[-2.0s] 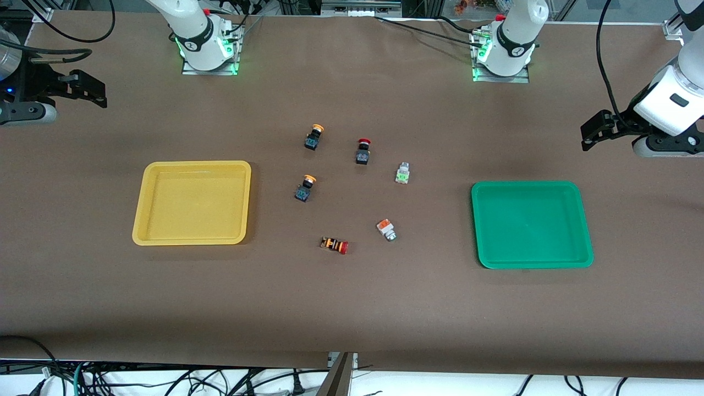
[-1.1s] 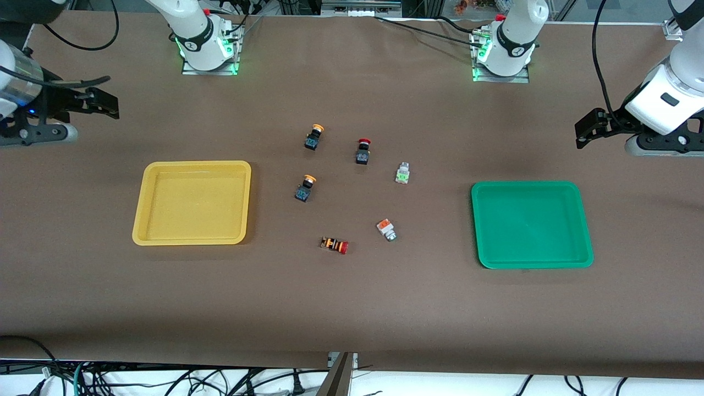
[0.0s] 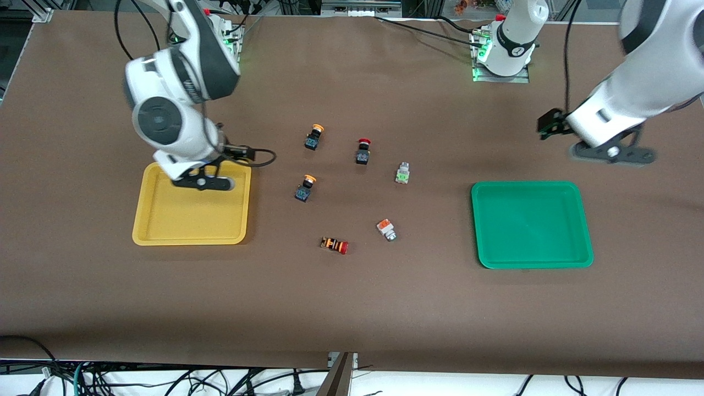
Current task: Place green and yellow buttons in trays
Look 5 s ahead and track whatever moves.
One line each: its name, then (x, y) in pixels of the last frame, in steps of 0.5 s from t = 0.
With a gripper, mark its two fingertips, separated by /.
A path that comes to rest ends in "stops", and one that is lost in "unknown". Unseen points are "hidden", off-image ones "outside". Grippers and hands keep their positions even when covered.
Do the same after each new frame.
yellow-capped black button: (313, 136) hidden hidden hidden hidden (274, 155) (213, 179) (179, 192) (172, 194) stops
robot's left gripper: (544, 136)/(587, 140) (466, 187)/(498, 196) (407, 189)/(436, 194) (394, 180)/(421, 184) (389, 174)/(416, 180) (397, 175)/(409, 177) (432, 185)/(445, 188) (498, 210)/(511, 215) (492, 210)/(512, 217) (462, 212)/(494, 213) (413, 228)/(437, 210)
robot's right gripper: (209, 156)/(244, 159) (264, 148)/(293, 155) (294, 144)/(320, 153) (299, 145)/(323, 152) (306, 146)/(317, 149) (261, 165)/(273, 167) (200, 192)/(213, 193) (171, 202)/(183, 202) (159, 208)/(180, 207) (194, 206)/(225, 202) (260, 192)/(289, 199)

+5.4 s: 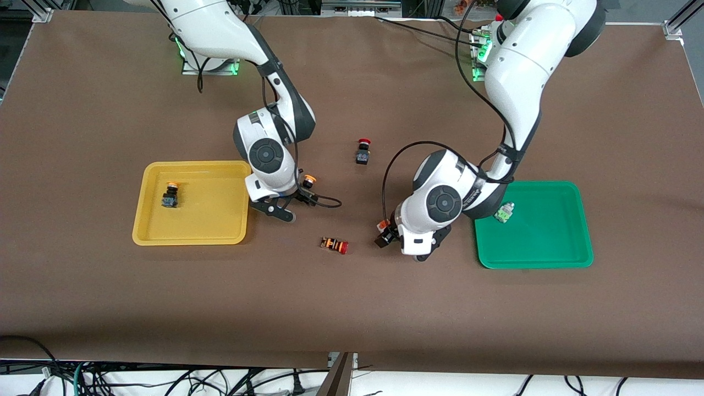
yellow-capped black button: (305, 188) (296, 190) (287, 191) (245, 199) (223, 199) (218, 197) stops
orange and white button: (386, 230) (387, 230) (387, 231) (425, 223) (480, 226) hidden hidden hidden hidden hidden (542, 230)
robot's left gripper: (380, 238)/(400, 216) (374, 236)/(393, 217) (381, 233)/(389, 225) (414, 224)/(425, 217) (487, 225)/(502, 224) (540, 230)/(556, 234) (562, 232)/(575, 240) (542, 223)/(554, 233) (530, 214)/(558, 233) (527, 195)/(567, 210) (589, 152)/(636, 156)
robot's right gripper: (281, 192)/(308, 203) (293, 192)/(312, 200) (292, 198)/(303, 201) (236, 208)/(249, 210) (216, 205)/(229, 205) (208, 202)/(223, 203) (198, 205)/(228, 205) (176, 198)/(210, 197) (137, 164)/(177, 162) (94, 117)/(138, 115) (61, 101)/(110, 100)

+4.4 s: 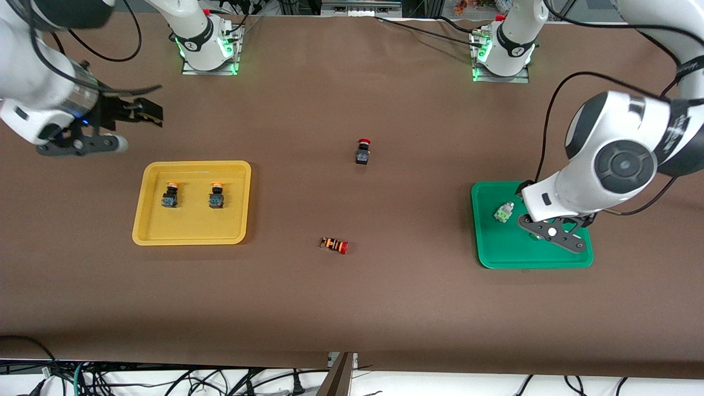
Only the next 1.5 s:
robot's left gripper: (526, 200)/(562, 217) (575, 163)/(622, 171) (574, 143)/(619, 145) (575, 143)/(620, 145)
robot's right gripper: (115, 127)/(158, 124) (62, 102)/(110, 101) (64, 97)/(112, 95) (65, 98)/(113, 96)

